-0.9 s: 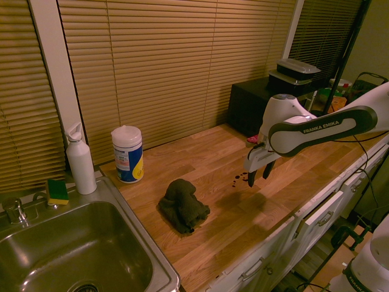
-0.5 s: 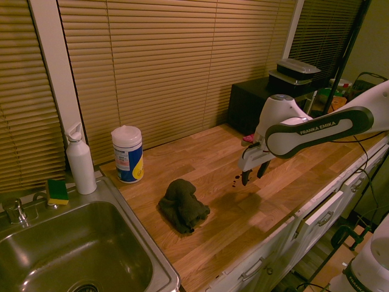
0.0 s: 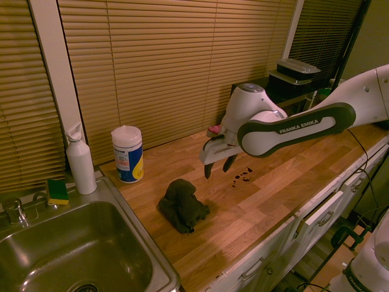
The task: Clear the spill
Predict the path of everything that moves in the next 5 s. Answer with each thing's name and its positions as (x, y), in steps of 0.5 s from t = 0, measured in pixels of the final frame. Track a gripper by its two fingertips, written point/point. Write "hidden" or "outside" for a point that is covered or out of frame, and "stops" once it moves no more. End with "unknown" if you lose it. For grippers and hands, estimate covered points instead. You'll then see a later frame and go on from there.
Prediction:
dark green cloth: (184, 206) (184, 206) (184, 206) (184, 206) (184, 205) (191, 200) (206, 193) (222, 185) (235, 176) (242, 173) (245, 173)
gripper: (226, 169)/(209, 175) (199, 179)/(180, 187) (196, 190)/(178, 198) (195, 191)/(177, 200) (191, 193)/(181, 198) (193, 191)/(188, 193) (213, 184)/(208, 187) (229, 177)/(224, 179) (242, 171)/(237, 172) (255, 166)/(250, 166) (265, 163)/(260, 163)

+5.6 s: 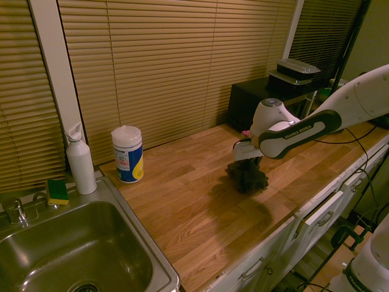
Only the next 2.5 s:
dark green cloth: (247, 173) (228, 182) (210, 190) (196, 197) stops
gripper: (254, 167)/(249, 168) (233, 174)/(228, 176) (212, 179)/(207, 182) (200, 185)/(194, 188) (199, 186)/(193, 189) (206, 175)/(193, 181)

